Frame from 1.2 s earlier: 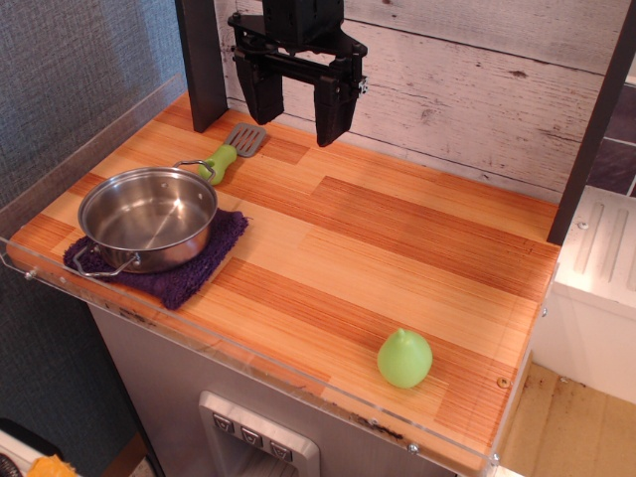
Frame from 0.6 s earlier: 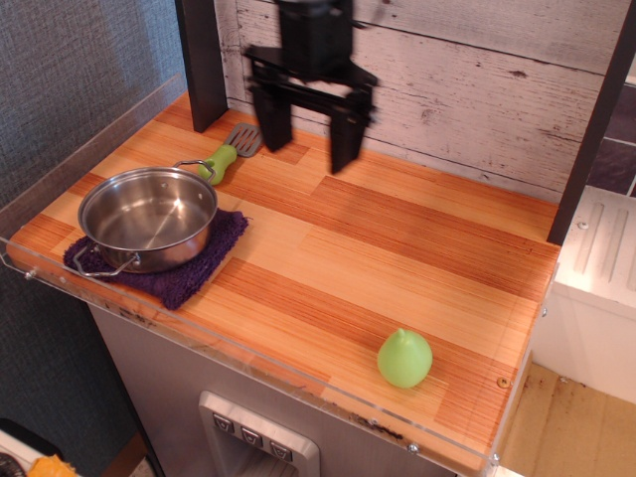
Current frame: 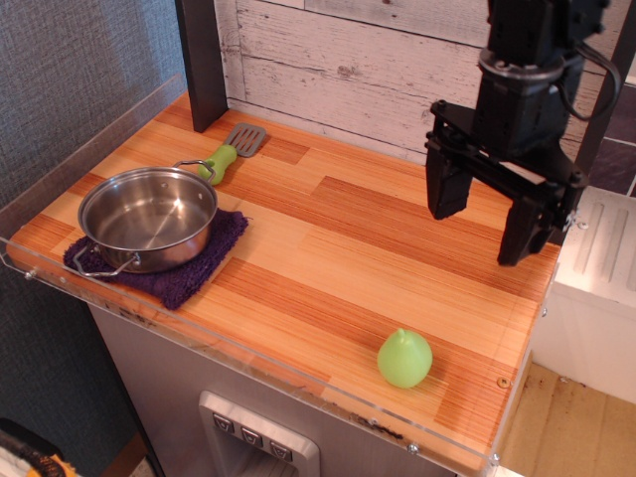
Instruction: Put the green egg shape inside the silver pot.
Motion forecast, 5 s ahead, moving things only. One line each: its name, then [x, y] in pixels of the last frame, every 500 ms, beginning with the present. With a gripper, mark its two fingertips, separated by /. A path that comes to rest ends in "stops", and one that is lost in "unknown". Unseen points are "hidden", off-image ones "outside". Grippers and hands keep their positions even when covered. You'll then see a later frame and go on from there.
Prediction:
green egg-shaped toy pear: [404, 359] [404, 359] [404, 359] [409, 370] [414, 375] [344, 262] [251, 181] [149, 163] [153, 192] [174, 212] [186, 224]
black robot gripper: [443, 216]/[511, 263] [405, 261]/[463, 322] [405, 321]/[460, 387] [397, 343]/[449, 409] [399, 358]/[436, 407] [328, 257]/[369, 289] [235, 184]/[278, 204] [129, 160]/[175, 178] [136, 157]/[190, 180] [179, 146]/[239, 177] [205, 139]/[268, 175]

